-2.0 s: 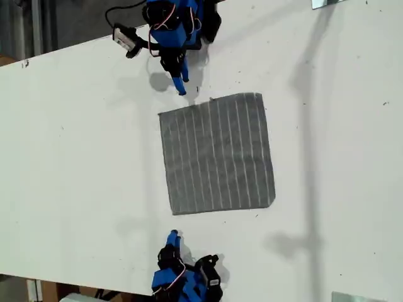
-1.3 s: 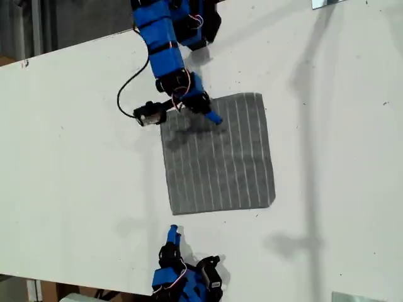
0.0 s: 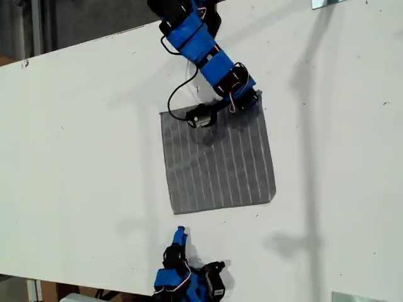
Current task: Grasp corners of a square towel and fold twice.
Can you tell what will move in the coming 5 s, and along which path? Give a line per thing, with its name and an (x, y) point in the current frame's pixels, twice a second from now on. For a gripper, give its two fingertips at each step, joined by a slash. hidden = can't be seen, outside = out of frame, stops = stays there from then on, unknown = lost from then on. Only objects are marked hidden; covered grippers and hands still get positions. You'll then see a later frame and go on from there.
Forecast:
gray striped towel: (218, 153) (218, 153) (218, 153) (218, 153) (218, 153) (218, 153) (219, 158) (195, 161) (176, 161) (173, 161) (177, 161)
robot's left gripper: (184, 231)/(184, 227) (213, 218)/(215, 210) (247, 217)/(253, 207) (262, 207)/(269, 197) (267, 202)/(274, 193) (269, 198)/(270, 198) (257, 195)/(257, 195) (210, 203)/(210, 203) (174, 208)/(174, 208) (170, 211)/(170, 211) (184, 207)/(184, 207)
robot's right gripper: (248, 100)/(248, 99) (248, 100)/(247, 100) (248, 99)/(248, 99) (248, 99)/(248, 99) (248, 99)/(248, 99) (249, 101)/(249, 101) (234, 114)/(234, 113) (187, 121)/(187, 121) (145, 124)/(145, 124) (140, 123)/(140, 123) (160, 119)/(160, 118)

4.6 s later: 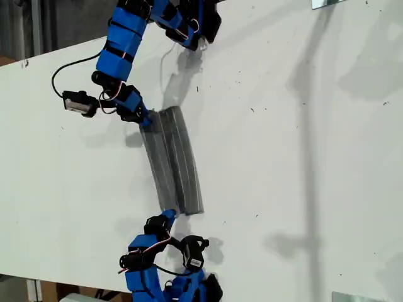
gray striped towel: (173, 161) (178, 160) (179, 160) (178, 160) (179, 162) (179, 145) (181, 127) (181, 128) (180, 144) (183, 147) (183, 147)
robot's left gripper: (173, 211)/(173, 210) (187, 207)/(187, 206) (195, 205)/(195, 200) (194, 215)/(194, 206) (201, 226)/(199, 218) (203, 233)/(201, 225) (204, 234)/(201, 226) (193, 233)/(190, 224) (177, 235)/(173, 228) stops
robot's right gripper: (144, 123)/(144, 123) (164, 117)/(164, 117) (170, 113)/(169, 106) (165, 103)/(163, 81) (172, 101)/(167, 81) (177, 92)/(177, 91) (184, 78)/(184, 78) (168, 98)/(168, 97) (167, 145)/(166, 144) (171, 151)/(165, 141) (166, 143)/(162, 129)

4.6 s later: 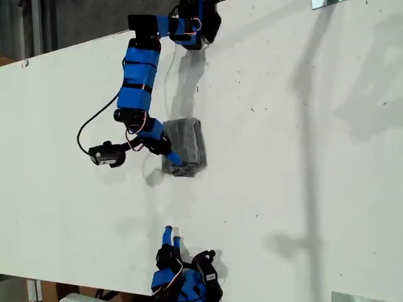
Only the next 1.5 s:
robot's left gripper: (177, 235)/(173, 228) (177, 235)/(173, 228) (198, 230)/(197, 224) (198, 230)/(201, 226)
robot's right gripper: (169, 152)/(162, 138) (175, 132)/(171, 118) (191, 103)/(193, 89) (205, 82)/(206, 73)

